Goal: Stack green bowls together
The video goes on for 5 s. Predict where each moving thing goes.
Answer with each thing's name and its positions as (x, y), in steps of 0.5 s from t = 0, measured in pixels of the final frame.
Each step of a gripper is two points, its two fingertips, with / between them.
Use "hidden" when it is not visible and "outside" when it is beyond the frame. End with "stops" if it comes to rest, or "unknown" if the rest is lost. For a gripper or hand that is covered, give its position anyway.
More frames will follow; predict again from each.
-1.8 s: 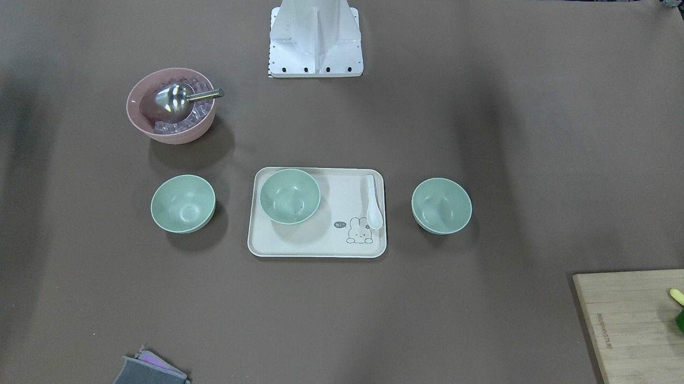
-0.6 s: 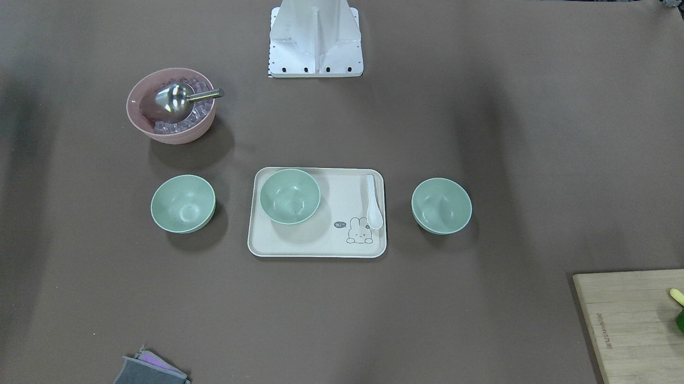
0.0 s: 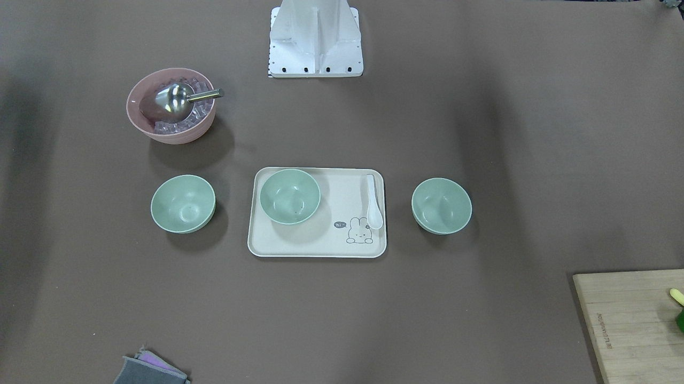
robot's left gripper: outside outside outside outside outside (645, 192)/(604, 185) (522, 213)/(487, 214) (474, 210)/(440, 211) (476, 207)/(443, 209) (471, 208)/(446, 210) (457, 208)/(456, 208)

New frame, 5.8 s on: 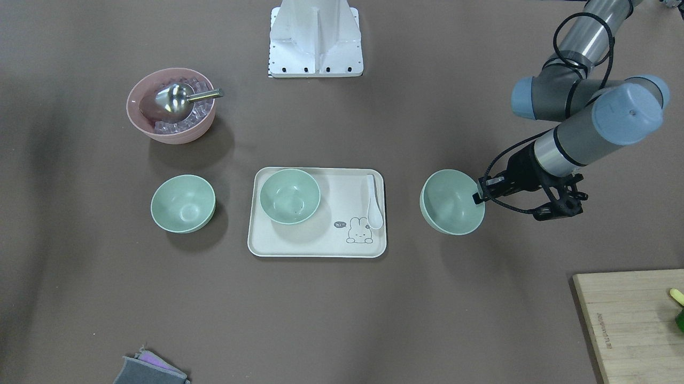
green bowl: (452, 202) (396, 195) (340, 189) (296, 184) (288, 182) (288, 186) (288, 190) stops
green bowl: (183, 204) (183, 204) (183, 204) (183, 204) (183, 204) (183, 204) (183, 204) (183, 204) (181, 203) (174, 201) (168, 199)
robot's left gripper: (471, 202)/(470, 202) (414, 203)/(412, 203) (348, 188)/(347, 188) (323, 179)/(322, 180) (315, 179)/(313, 179) (313, 187)/(312, 188) (314, 189)/(313, 189) (321, 186)/(305, 188) (328, 180)/(295, 184) (337, 181)/(303, 185) (383, 187)/(351, 198)
robot's right gripper: (13, 185)/outside (95, 182)/(54, 185) (145, 184)/(105, 188) (172, 194)/(133, 198) (177, 197)/(138, 200) (178, 197)/(139, 201) (178, 197)/(139, 200) (177, 197)/(138, 200) (177, 197)/(143, 199) (170, 201)/(161, 201) (149, 202)/(148, 202)

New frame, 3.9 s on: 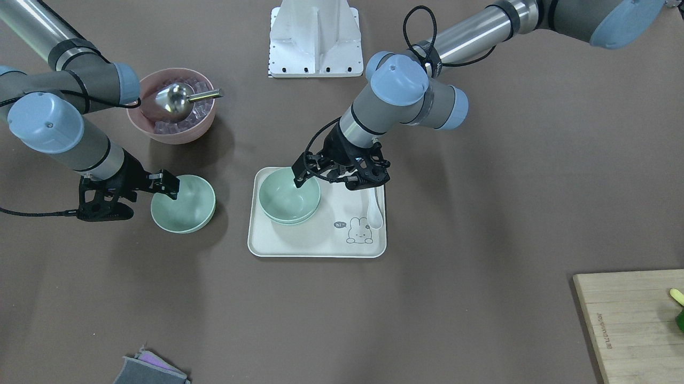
green bowl: (183, 204) (176, 202) (170, 199) (191, 196) (237, 191) (281, 187) (288, 187) (287, 185) (287, 189) stops
robot's left gripper: (328, 180)/(295, 184) (333, 181)/(299, 185) (365, 182)/(331, 191) (425, 194)/(392, 204) (454, 185)/(418, 190) (478, 184)/(441, 187) (479, 185)/(442, 188) (478, 186)/(442, 190) (478, 187)/(441, 191) (479, 187)/(442, 191) (524, 196)/(485, 198)
robot's right gripper: (178, 196)/(141, 199) (172, 200)/(157, 201) (156, 202)/(154, 202) (155, 200)/(153, 201) (212, 194)/(210, 194) (261, 189)/(259, 189) (266, 189)/(264, 189) (265, 188)/(264, 188) (264, 191)/(255, 192) (259, 187)/(225, 190) (177, 204)/(138, 201)

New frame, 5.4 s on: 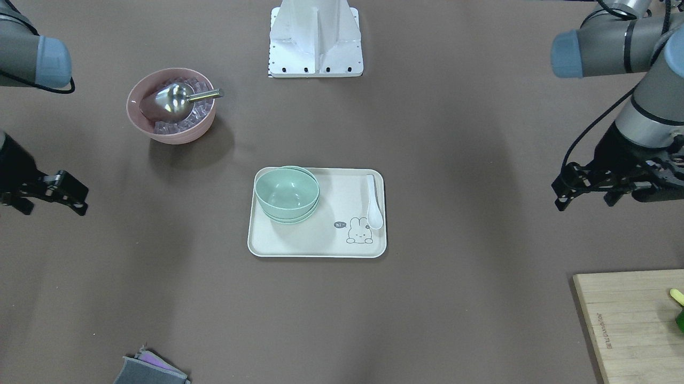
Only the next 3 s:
robot's left gripper: (603, 203)/(558, 207) outside/(638, 188) outside outside outside stops
robot's right gripper: (86, 212)/(35, 212) outside outside outside outside outside outside

